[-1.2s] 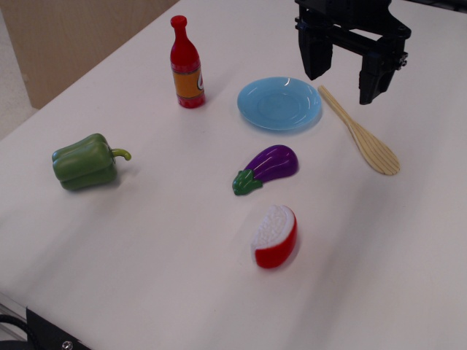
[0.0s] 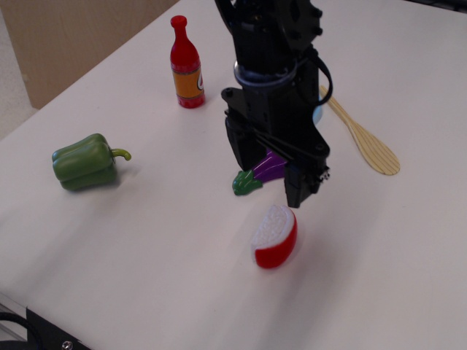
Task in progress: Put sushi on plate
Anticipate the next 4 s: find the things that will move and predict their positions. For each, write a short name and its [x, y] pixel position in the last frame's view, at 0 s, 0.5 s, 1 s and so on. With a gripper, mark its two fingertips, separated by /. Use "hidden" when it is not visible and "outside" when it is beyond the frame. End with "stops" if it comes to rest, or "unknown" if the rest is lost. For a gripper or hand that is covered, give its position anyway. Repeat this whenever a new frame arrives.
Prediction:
red and white sushi: [274, 236] [274, 236] [274, 236] [275, 204] [277, 151] [276, 99] [272, 90] [275, 97] [280, 103]
black robot gripper: [247, 168]/[295, 206] [247, 203]/[294, 239] [247, 229]/[293, 264] [253, 206]/[296, 236] [259, 151]/[298, 176] [258, 101]/[295, 120] [255, 94]/[289, 108] [250, 92]/[289, 105] [246, 89]/[292, 101]

